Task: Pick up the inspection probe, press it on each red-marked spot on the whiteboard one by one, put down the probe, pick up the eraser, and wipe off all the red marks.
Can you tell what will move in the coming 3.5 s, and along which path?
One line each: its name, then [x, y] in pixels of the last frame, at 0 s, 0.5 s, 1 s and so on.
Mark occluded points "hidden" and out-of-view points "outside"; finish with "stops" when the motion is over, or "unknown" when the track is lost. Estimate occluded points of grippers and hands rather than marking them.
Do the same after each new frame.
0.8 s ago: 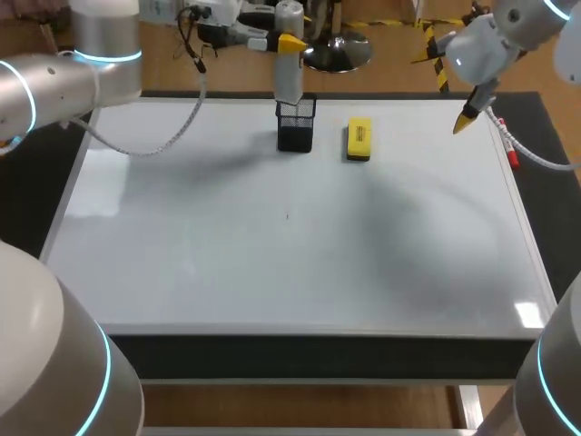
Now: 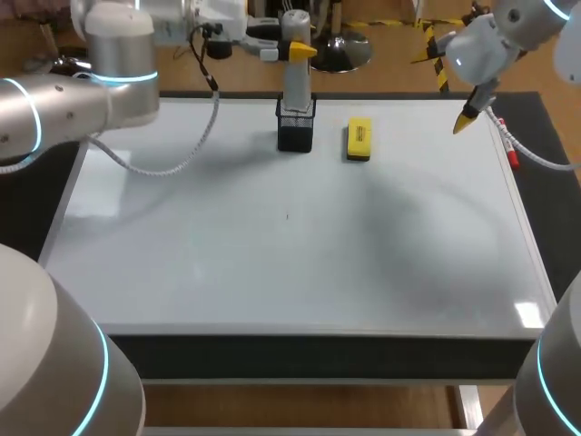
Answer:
gray cylindrical inspection probe: [296, 61] [297, 63] [297, 65] [298, 71] [298, 78] [298, 86] [298, 91] [299, 96]
robot's left gripper: [309, 38] [310, 40] [309, 43] [309, 46] [308, 55] [310, 65] [309, 72] [310, 75]

